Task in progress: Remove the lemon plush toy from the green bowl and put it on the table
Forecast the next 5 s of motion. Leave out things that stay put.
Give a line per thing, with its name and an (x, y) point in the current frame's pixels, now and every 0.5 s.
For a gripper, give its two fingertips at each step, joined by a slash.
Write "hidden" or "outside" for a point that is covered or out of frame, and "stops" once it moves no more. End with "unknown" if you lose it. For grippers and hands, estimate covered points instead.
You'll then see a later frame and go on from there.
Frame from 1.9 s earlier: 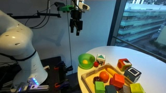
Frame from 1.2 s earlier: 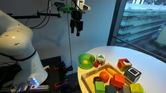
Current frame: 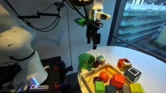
gripper: (94, 49)/(89, 44) (94, 51)/(89, 45) (89, 54)/(84, 48) (86, 57)/(82, 52) (86, 58)/(82, 53) (86, 58)/(82, 53) (87, 58)/(83, 53) (88, 60)/(83, 55) (87, 62)/(82, 57) (87, 63)/(82, 58) (87, 65)/(82, 59)

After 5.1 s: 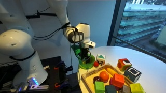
yellow lemon plush toy: (85, 62) (85, 62) (85, 62) (85, 62) (86, 62) (88, 60) (91, 59) (95, 60) (98, 63) (100, 64) (100, 64)
gripper: (87, 65)/(83, 59) (88, 64)/(84, 59) (88, 65)/(84, 59) (88, 65)/(85, 61) (89, 65)/(86, 61) (90, 62)/(87, 58) (94, 60)/(90, 56) (99, 62)/(95, 57) (102, 65)/(98, 60) (104, 67)/(100, 62) (104, 66)/(100, 62)

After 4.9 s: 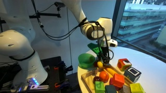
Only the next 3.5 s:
gripper: (104, 66)/(100, 62) (103, 63)/(99, 60) (103, 63)/(97, 59) (103, 65)/(98, 60) (104, 67)/(98, 60) (101, 64)/(95, 57) (95, 56)/(89, 49) (92, 49)/(86, 43)

